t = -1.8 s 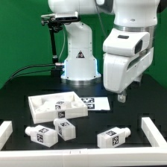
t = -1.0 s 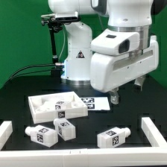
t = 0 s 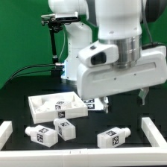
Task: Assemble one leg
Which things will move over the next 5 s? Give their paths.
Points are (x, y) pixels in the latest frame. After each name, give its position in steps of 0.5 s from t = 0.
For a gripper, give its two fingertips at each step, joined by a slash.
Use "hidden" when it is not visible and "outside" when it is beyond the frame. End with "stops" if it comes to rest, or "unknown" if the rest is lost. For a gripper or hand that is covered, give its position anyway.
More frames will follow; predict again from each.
white table leg with tags: (113, 138) (113, 138) (113, 138) (113, 138) (114, 138) (114, 138) (110, 128) (114, 114) (120, 110) (120, 110) (125, 110)
gripper: (108, 115)/(134, 108) (104, 118)/(130, 111) (105, 132)/(134, 128) (104, 130)/(133, 129) (101, 139)/(129, 140) (101, 141)/(128, 141) (105, 135)/(115, 135) (112, 114)/(121, 114) (115, 113)/(125, 113) (115, 113)/(124, 113) (122, 112)/(131, 112)

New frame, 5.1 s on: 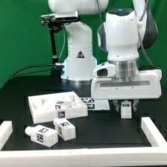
gripper: (122, 112)/(131, 112) (109, 108)/(131, 107) (98, 95)/(120, 93) (84, 98)/(106, 96) (63, 98)/(85, 95) (54, 98)/(76, 95) (25, 105)/(47, 101) (23, 106)/(44, 102) (14, 110)/(34, 106) (18, 110)/(36, 107) (26, 109)/(28, 109)

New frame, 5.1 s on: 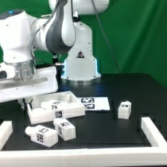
white square tabletop: (55, 107) (73, 93) (83, 98) (104, 106) (105, 107) (110, 118) (115, 128) (115, 133) (115, 135) (116, 135) (117, 135)
white table leg with tags: (55, 106) (69, 93) (79, 99) (98, 107) (100, 107) (106, 121) (112, 135) (111, 139) (112, 141) (114, 141) (115, 141)
white table leg with tags: (65, 129) (65, 129) (65, 129) (65, 129) (65, 129) (65, 129) (65, 129) (65, 129) (63, 129) (61, 128) (59, 128)
gripper: (27, 109)/(28, 108) (44, 94)/(46, 94) (53, 98)/(55, 98) (69, 104)/(71, 104) (70, 106)/(72, 106) (76, 119)/(78, 119) (80, 124)/(82, 124) (80, 129)/(82, 129) (80, 134)/(82, 134) (80, 134)/(83, 134) (72, 134)/(91, 135)

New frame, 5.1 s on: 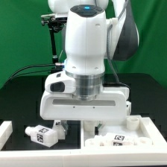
white table leg with tags: (125, 110) (125, 110) (125, 110) (125, 110) (125, 110) (125, 110) (125, 110) (125, 110) hidden (125, 105) (116, 86)
gripper: (71, 133)/(94, 134) (76, 111)/(102, 110) (88, 108)/(113, 109) (110, 103)/(134, 104) (112, 105)/(135, 106) (112, 97)/(135, 98) (110, 97)/(133, 98) (113, 106)/(135, 108) (115, 109)/(136, 112) (121, 108)/(131, 109) (111, 86)/(122, 85)

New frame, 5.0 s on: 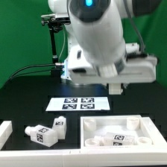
white table leg with tags: (116, 86) (122, 88) (128, 94) (133, 102) (137, 109) (142, 116) (145, 121) (145, 125) (145, 126) stops
gripper: (111, 86)/(122, 85) (115, 90)/(126, 90) (125, 91)/(138, 89) (130, 96)/(144, 94) (133, 106)/(147, 105) (137, 110)/(151, 109) (138, 114)/(152, 113) (137, 119)/(150, 118) (137, 120)/(151, 120) (130, 119)/(158, 117) (127, 119)/(158, 117)

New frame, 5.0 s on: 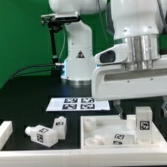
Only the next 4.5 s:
gripper: (127, 119)/(158, 117) (129, 119)/(153, 118) (135, 118)/(147, 120) (140, 118)/(145, 122) (133, 117)/(155, 122) (128, 118)/(159, 120) (127, 119)/(158, 118) (136, 118)/(150, 120) (138, 117)/(145, 121) (139, 117)/(145, 122)

